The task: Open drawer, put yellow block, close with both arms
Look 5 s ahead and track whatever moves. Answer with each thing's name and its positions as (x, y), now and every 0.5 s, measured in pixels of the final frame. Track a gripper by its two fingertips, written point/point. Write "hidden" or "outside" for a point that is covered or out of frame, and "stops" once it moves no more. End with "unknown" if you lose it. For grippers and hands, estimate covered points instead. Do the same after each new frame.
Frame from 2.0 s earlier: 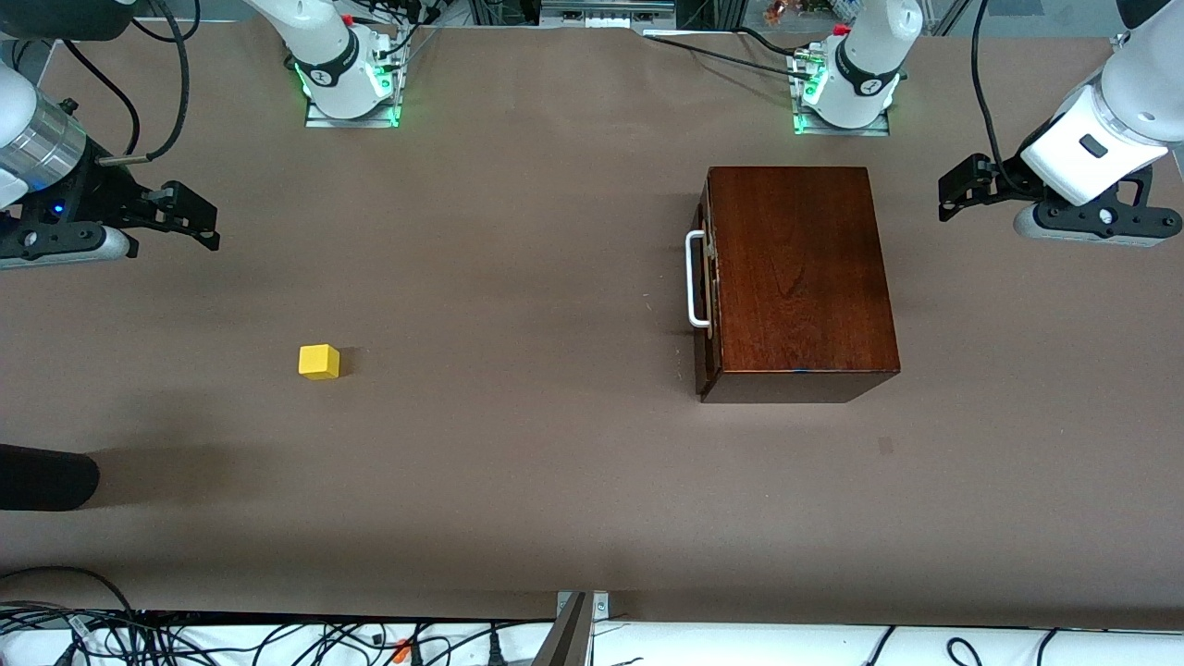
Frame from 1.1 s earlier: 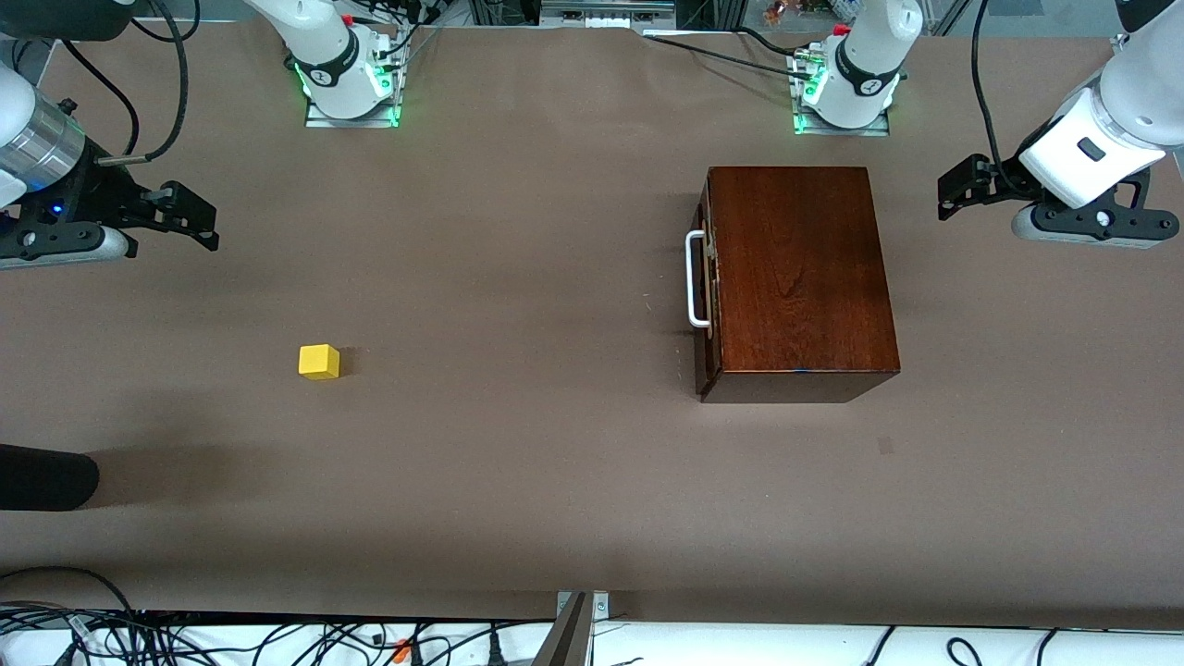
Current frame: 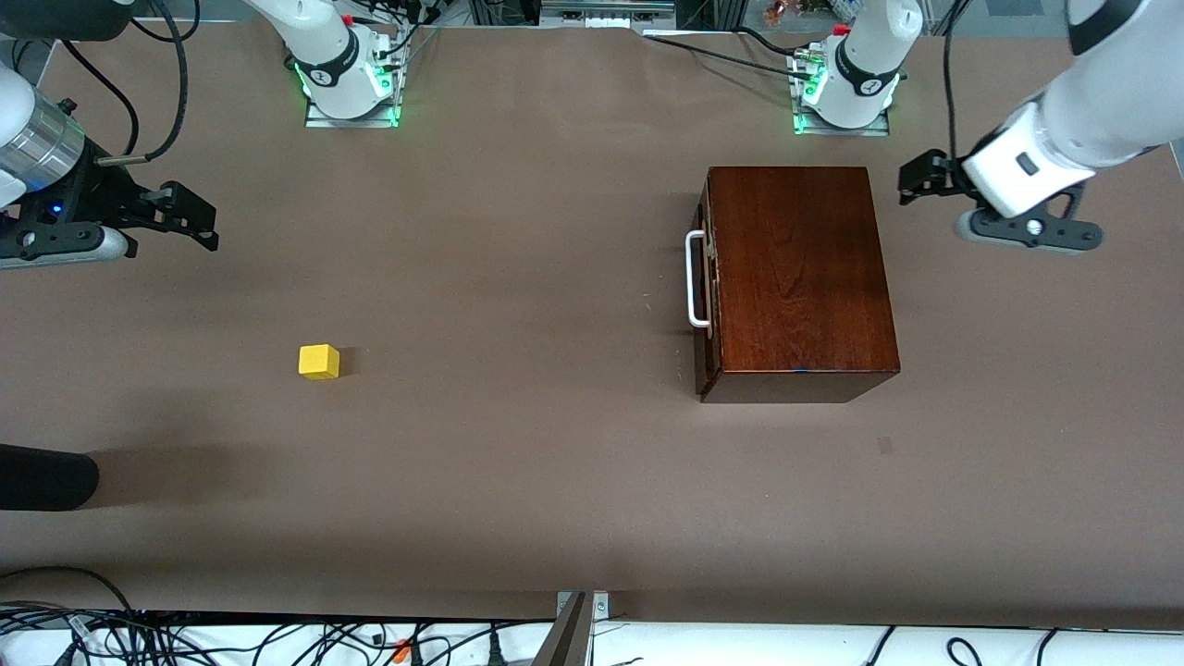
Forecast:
wooden drawer with white handle: (770, 279) (770, 279) (770, 279) (770, 279) (770, 279) (770, 279) (770, 279) (770, 279) (760, 279) (743, 279) (731, 279)
robot's left gripper: (900, 197)/(971, 207) (759, 209)/(825, 220) (641, 222)/(701, 225) (631, 249)/(684, 249) (639, 264)/(690, 264) (647, 272)/(698, 272) (649, 277)/(699, 276) (648, 285)/(697, 283) (633, 288)/(682, 283) (614, 285)/(664, 280) (593, 285)/(644, 279)

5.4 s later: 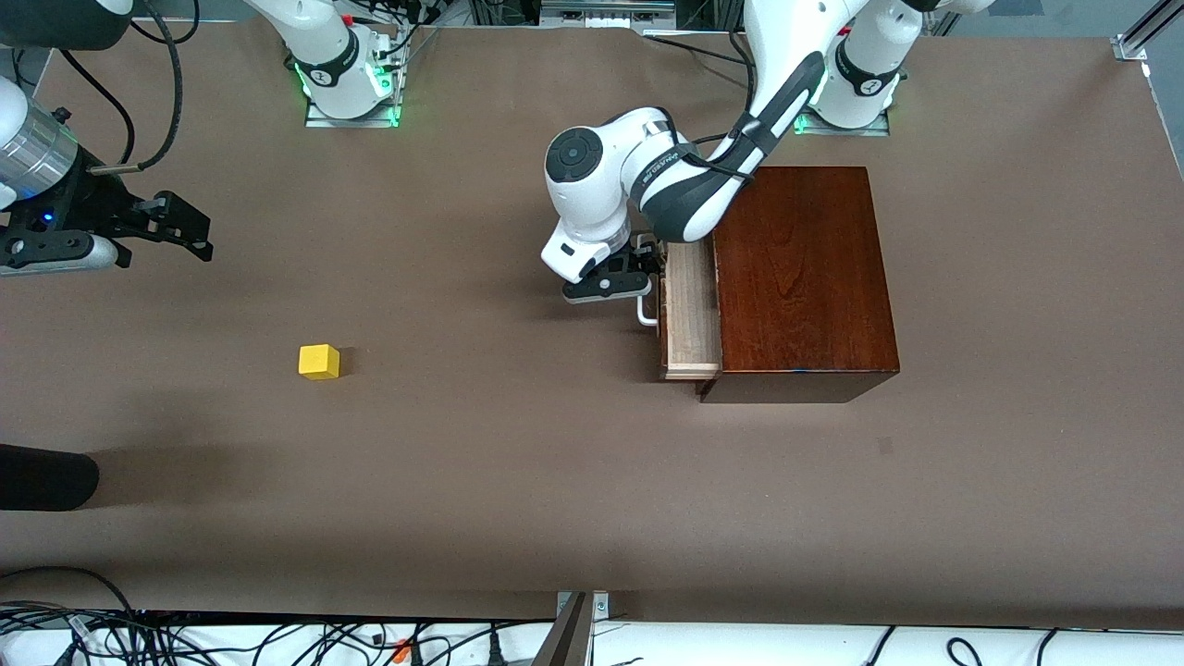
robot's left gripper: (592, 285)/(642, 279) (590, 285)/(640, 279) (585, 285)/(635, 278) (584, 273)/(635, 266) (612, 263)/(669, 257) (743, 264)/(813, 264) (886, 260)/(959, 272) (943, 240)/(1017, 251) (954, 231)/(1029, 237) (956, 228)/(1028, 232) (958, 220)/(1031, 222)
robot's right gripper: (132, 261)/(206, 255) (131, 268)/(205, 263) (141, 290)/(214, 286) (205, 339)/(268, 334) (240, 365)/(297, 360) (279, 372)/(330, 368) (286, 367)/(336, 363) (293, 363)/(337, 360) (300, 361)/(333, 359) stops

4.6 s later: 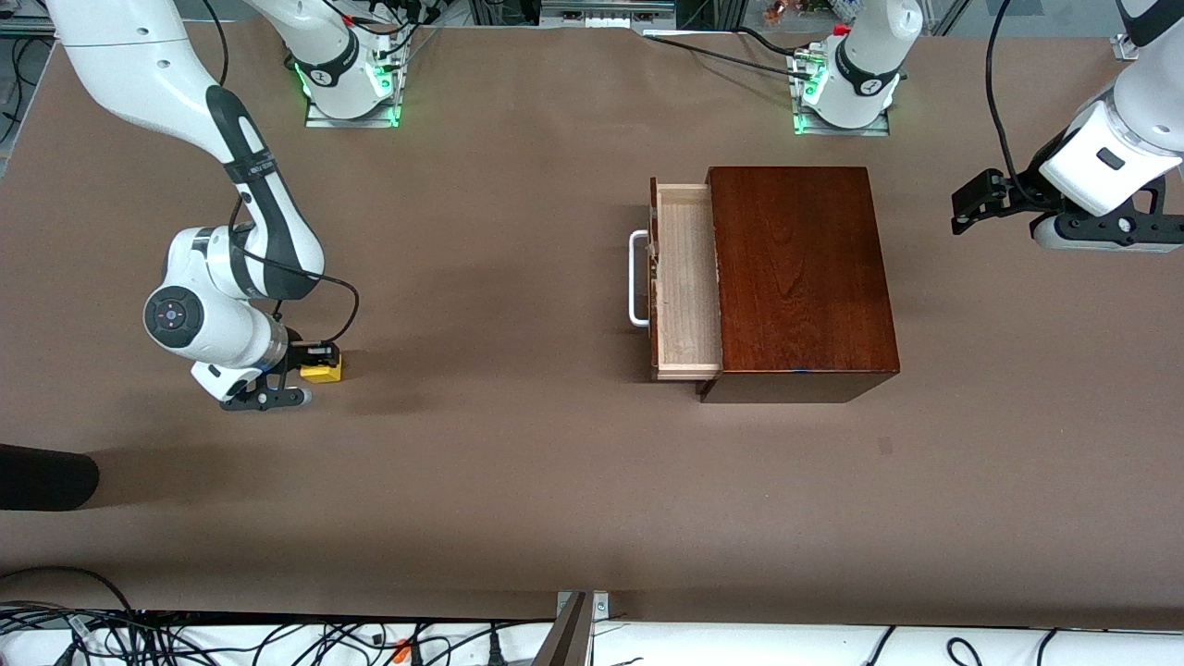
yellow block: (322, 364) (341, 362) (431, 326) (554, 256) (627, 214) (677, 217) (685, 237) (682, 244) (680, 249) stops
robot's right gripper: (302, 364)/(330, 362) (311, 364)/(343, 358) (412, 336)/(444, 320) (544, 266)/(570, 242) (616, 215)/(633, 189) (675, 227)/(687, 201) (680, 245)/(689, 220) (678, 253)/(682, 227) stops

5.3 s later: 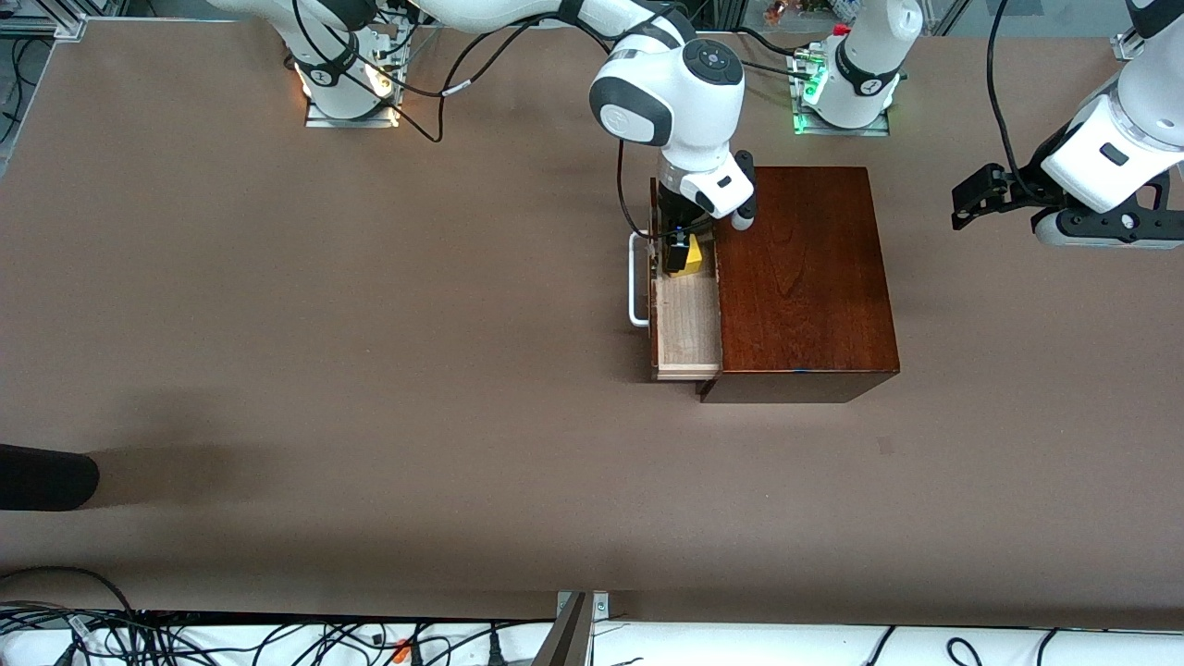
robot's left gripper: (957, 222)/(1030, 225) (955, 223)/(1029, 226) (932, 188)/(1003, 200) (817, 183)/(866, 228) (673, 204)/(702, 260) (611, 244)/(610, 299) (620, 249)/(611, 298) (625, 253)/(616, 303) (637, 254)/(628, 304) (632, 253)/(624, 303) (622, 251)/(615, 300)
robot's right gripper: (672, 268)/(672, 231) (663, 251)/(668, 205) (560, 263)/(589, 212) (360, 245)/(424, 192) (223, 207)/(303, 165) (139, 199)/(221, 175) (163, 231)/(236, 225) (169, 248)/(240, 245) (157, 253)/(230, 250) stops

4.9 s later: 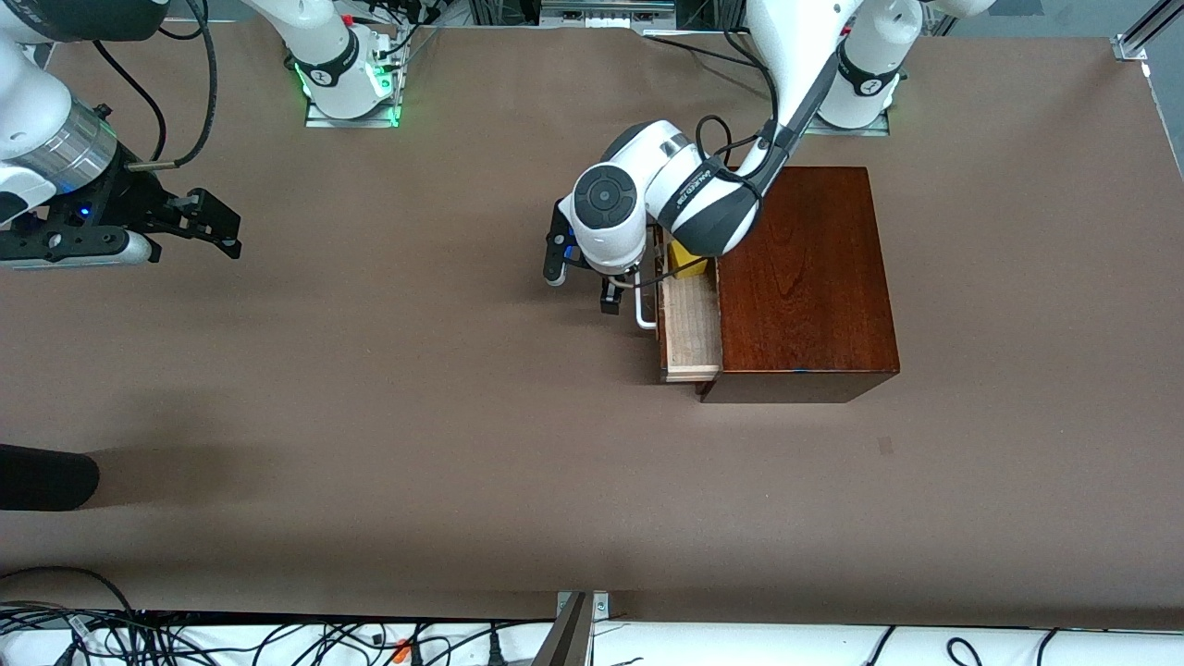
wooden drawer with white handle: (720, 279) (723, 279) (733, 279) (754, 279) (762, 279) stops
robot's left gripper: (622, 251)/(615, 300) (626, 254)/(620, 304) (644, 253)/(640, 303) (662, 256)/(659, 307) (674, 260)/(673, 311) (678, 259)/(678, 310) (664, 257)/(671, 310) (703, 226)/(741, 276) (843, 238)/(906, 278) (975, 250)/(1051, 264) (956, 231)/(1029, 238)

